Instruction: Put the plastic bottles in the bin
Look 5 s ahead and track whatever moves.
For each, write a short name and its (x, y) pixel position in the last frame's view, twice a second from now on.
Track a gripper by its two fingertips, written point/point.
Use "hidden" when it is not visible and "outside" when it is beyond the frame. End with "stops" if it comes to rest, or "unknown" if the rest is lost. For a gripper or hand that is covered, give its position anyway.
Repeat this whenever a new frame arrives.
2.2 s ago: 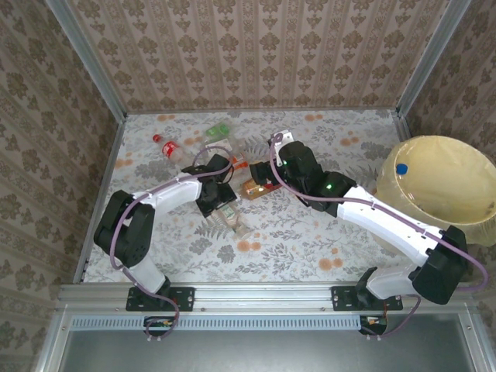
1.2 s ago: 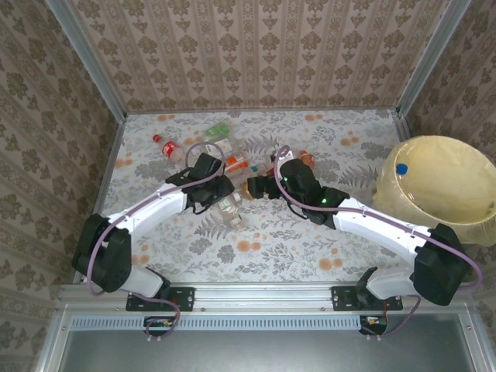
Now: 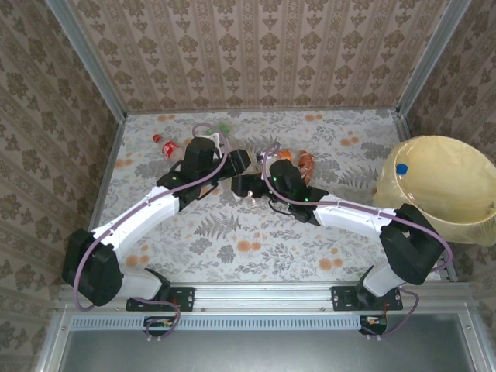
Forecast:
clear bottle with pale label: (247, 177) (248, 176) (250, 174) (269, 167) (326, 149) (383, 131) hidden hidden hidden hidden hidden
robot's left gripper: (237, 161)/(248, 157) (239, 160)/(250, 156) (235, 157)/(255, 152) (217, 158)/(237, 151) (197, 175)/(215, 160) (206, 182)/(223, 165) (209, 178)/(226, 161) (203, 178)/(221, 161) (199, 178)/(219, 163) stops
robot's right gripper: (233, 179)/(251, 175) (235, 178)/(248, 175) (237, 177)/(249, 174) (253, 169)/(267, 168) (300, 148)/(316, 148) (366, 120)/(388, 124) (433, 139)/(458, 149) (450, 166)/(473, 179) (442, 171)/(478, 193) (425, 163)/(461, 184) (382, 144)/(420, 154)

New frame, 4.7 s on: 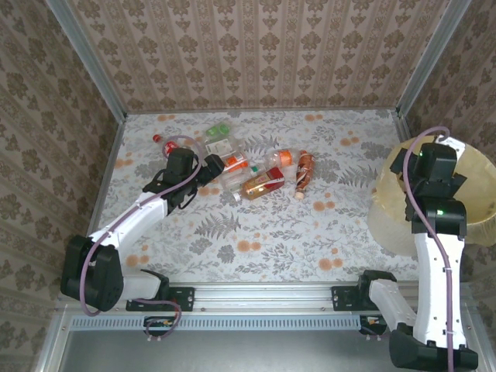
brown coffee bottle: (304, 174) (304, 174) (304, 174) (304, 174) (304, 174) (307, 177) (311, 164) (323, 149) (346, 140) hidden hidden
robot's left gripper: (199, 179)/(219, 164) (195, 181)/(216, 166) (195, 182)/(215, 167) (193, 184)/(213, 168) (191, 187)/(211, 170) (191, 187)/(211, 170) (192, 187)/(211, 171) (192, 189)/(211, 172) (194, 190)/(213, 173) (195, 189)/(214, 173) (195, 185)/(214, 168)
robot's right gripper: (410, 156)/(446, 174) (347, 140)/(382, 142) (296, 152)/(325, 147) (297, 166)/(320, 166) (298, 162)/(317, 165) (301, 169)/(315, 171) (304, 152)/(318, 153) (310, 134)/(325, 133) (335, 124)/(352, 122) (403, 123)/(424, 128) (442, 137)/(464, 145)

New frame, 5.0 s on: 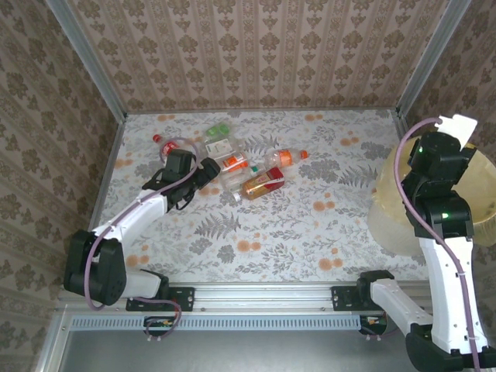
amber bottle with red label: (261, 184) (261, 184) (261, 184) (261, 184) (261, 184) (261, 184) (261, 184) (263, 185) (265, 184) (271, 181) (265, 155)
robot's left gripper: (195, 185)/(214, 169) (184, 179)/(203, 162) (182, 178)/(200, 160) (171, 176)/(190, 157) (160, 168)/(181, 151) (189, 170)/(211, 157) (236, 164)/(259, 173) (247, 180)/(264, 193) (248, 188)/(264, 202) (250, 191)/(262, 202) (250, 167)/(264, 176)
robot's right gripper: (442, 136)/(464, 145) (447, 160)/(468, 169) (444, 158)/(477, 175) (419, 151)/(458, 169) (358, 140)/(391, 147) (332, 144)/(362, 145) (331, 142)/(360, 142) (329, 142)/(359, 143) (324, 144)/(354, 143) (321, 148)/(351, 148) (314, 144)/(340, 146)

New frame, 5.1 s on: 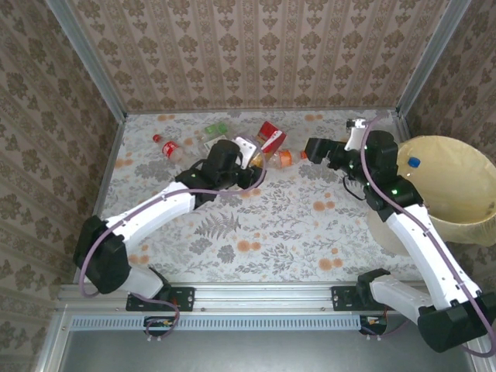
amber bottle with red label: (263, 149) (258, 149) (269, 146) (281, 144) (324, 130) (384, 119) (431, 139) hidden hidden hidden hidden
robot's left gripper: (247, 162)/(262, 171) (245, 163)/(259, 172) (248, 164)/(263, 172) (247, 160)/(269, 172) (216, 152)/(240, 154) (208, 153)/(233, 151) (208, 153)/(233, 151) (209, 157)/(233, 155) stops
robot's right gripper: (308, 141)/(332, 144) (271, 135)/(289, 140) (262, 133)/(275, 139) (272, 131)/(283, 136) (329, 115)/(345, 119) (384, 106)/(410, 111) (432, 122)/(461, 131) (440, 161)/(467, 170) (438, 173)/(473, 186) (428, 169)/(467, 183) (407, 152)/(445, 168)

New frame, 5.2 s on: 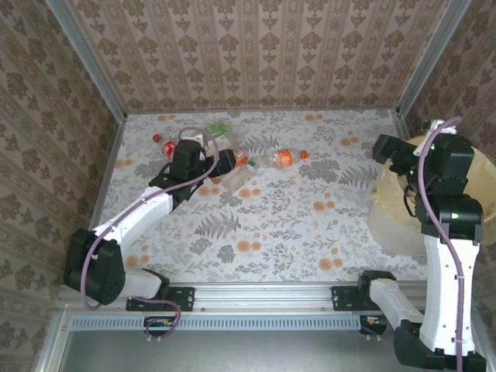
clear soda bottle with orange cap: (284, 158) (284, 158) (284, 158) (284, 158) (284, 158) (292, 162) (303, 166) (302, 164) (302, 165) (302, 166) (317, 157)
robot's left gripper: (206, 162)/(230, 156) (202, 165)/(226, 157) (197, 168)/(221, 160) (197, 169)/(221, 161) (194, 172)/(218, 164) (194, 176)/(218, 167) (196, 177)/(220, 169) (196, 177)/(219, 168) (193, 177)/(217, 168) (194, 178)/(218, 168) (203, 176)/(226, 170)
robot's right gripper: (385, 140)/(420, 152) (306, 136)/(336, 136) (281, 145)/(308, 143) (278, 141)/(302, 149) (276, 142)/(300, 148) (289, 172)/(314, 175) (299, 179)/(321, 183) (297, 173)/(322, 172) (289, 164)/(312, 158) (294, 170)/(307, 166) (300, 158)/(313, 157)

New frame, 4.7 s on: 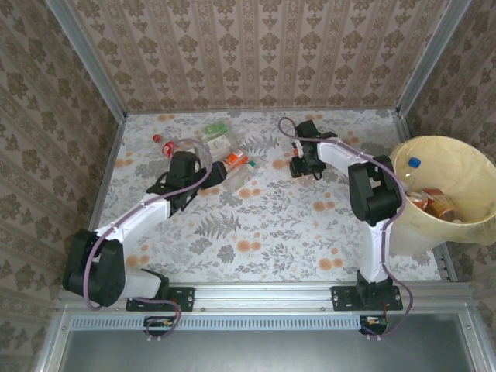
clear soda bottle with orange cap: (301, 167) (327, 151) (353, 136) (379, 120) (415, 162) (416, 184) hidden hidden hidden hidden hidden
clear bottle with green neck band: (241, 176) (241, 176) (241, 176) (241, 176) (241, 176) (241, 176) hidden hidden hidden hidden (249, 149)
robot's left gripper: (197, 178)/(221, 169) (211, 173)/(235, 170) (222, 171)/(247, 175) (225, 174)/(249, 182) (224, 176)/(249, 185) (224, 181)/(248, 189) (225, 181)/(247, 189) (231, 180)/(250, 189) (232, 183)/(246, 188) (231, 178)/(245, 183) (237, 160)/(251, 166)
robot's right gripper: (297, 173)/(310, 170) (301, 144)/(314, 143) (313, 129)/(327, 127) (365, 124)/(383, 126) (426, 146)/(447, 156) (406, 145)/(437, 158) (380, 136)/(412, 148) (334, 136)/(363, 139) (314, 138)/(342, 139) (314, 137)/(344, 139) (297, 132)/(321, 138)

